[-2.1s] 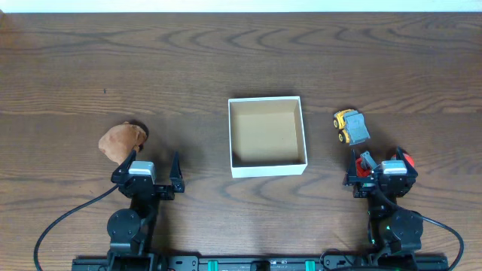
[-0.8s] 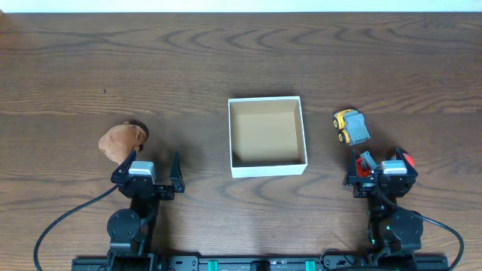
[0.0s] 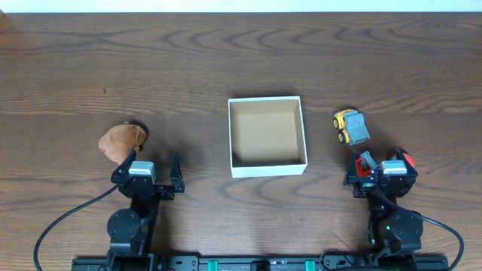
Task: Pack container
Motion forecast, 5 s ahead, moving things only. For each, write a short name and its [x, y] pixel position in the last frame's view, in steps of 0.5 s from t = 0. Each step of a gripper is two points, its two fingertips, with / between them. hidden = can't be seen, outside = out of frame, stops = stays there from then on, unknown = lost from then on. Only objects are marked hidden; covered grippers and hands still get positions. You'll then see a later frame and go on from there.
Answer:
yellow and gray toy dump truck: [352, 126] [352, 126] [352, 126] [352, 126] [352, 126] [352, 126] [352, 126] [352, 125] [350, 116] [347, 102] [318, 110]
robot's right gripper: [353, 151]/[396, 150] [352, 151]/[394, 150] [347, 152]/[387, 150] [344, 139]/[386, 136] [343, 115]/[384, 113] [345, 120]/[382, 114] [335, 126]/[367, 120] [340, 123]/[360, 119] [341, 121]/[359, 118] [338, 105]/[358, 102] [294, 94]/[317, 93]

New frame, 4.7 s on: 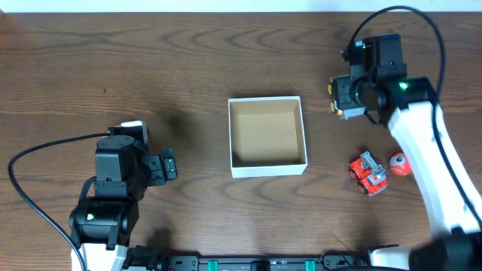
yellow and gray toy dump truck: [346, 97] [304, 116] [284, 128] [283, 128] [280, 129] [281, 129] [281, 129] [281, 129] hidden hidden hidden
robot's right gripper: [333, 88]/[355, 86] [282, 104]/[305, 104] [274, 119]/[294, 119] [273, 119]/[293, 119] [270, 118]/[295, 118] [272, 117]/[293, 117] [266, 116]/[276, 114] [259, 126]/[265, 124] [264, 124]/[270, 123] [265, 126]/[271, 124] [269, 130]/[276, 128]

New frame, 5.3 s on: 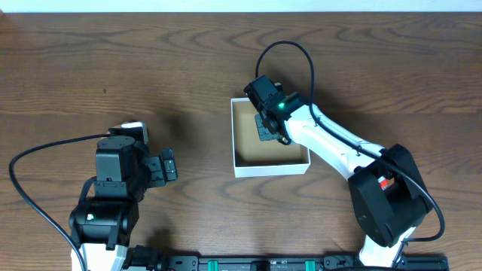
robot's right gripper: [274, 127]/[281, 126] [268, 121]/[277, 119] [271, 121]/[278, 119] [281, 129]/[281, 129] [286, 122]/[286, 122] [285, 125]/[285, 125] [291, 120]/[291, 120] [290, 122]/[292, 122] [341, 109]/[384, 116] [372, 129]/[418, 134] [368, 150]/[414, 146]

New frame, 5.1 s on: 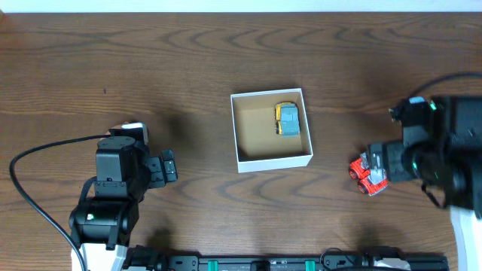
red toy fire truck: [368, 173] [368, 173] [368, 173] [368, 173] [368, 173] [368, 174] [367, 170] [369, 135] [322, 78] [298, 98] [273, 117]
robot's right gripper: [367, 154]/[414, 148] [360, 147]/[401, 143] [360, 164]/[393, 153] [359, 172]/[388, 161] [360, 178]/[388, 167] [361, 180]/[379, 172] [361, 175]/[378, 169] [361, 137]/[380, 133] [304, 91]/[326, 85] [269, 104]/[290, 103] [257, 125]/[276, 124]

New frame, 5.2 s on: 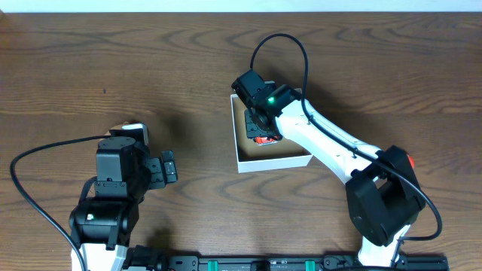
red toy fire truck: [264, 125] [262, 123] [259, 124] [256, 125] [252, 125] [255, 129] [261, 135] [264, 137] stops
robot's right gripper: [255, 127]/[275, 126] [252, 124]/[271, 123] [250, 122]/[272, 120] [257, 119]/[270, 118] [248, 116]/[256, 112] [254, 122]/[262, 119] [261, 127]/[269, 126] [257, 134]/[275, 131] [261, 117]/[279, 113] [257, 117]/[271, 113] [260, 130]/[266, 127]

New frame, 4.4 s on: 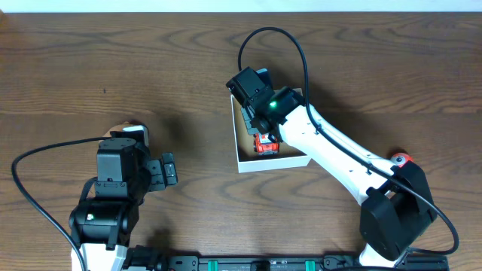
red toy fire truck: [265, 134] [266, 134] [266, 134] [266, 133] [266, 132] [266, 132] [266, 132] [267, 129] [266, 125] stops
robot's right gripper: [257, 116]/[274, 111] [258, 126]/[264, 124] [261, 132]/[267, 130] [249, 121]/[256, 118] [256, 142]/[262, 139] [255, 145]/[261, 142] [256, 140]/[262, 137] [260, 136]/[267, 133] [258, 138]/[265, 135] [279, 103]/[315, 96] [401, 112]/[433, 142]

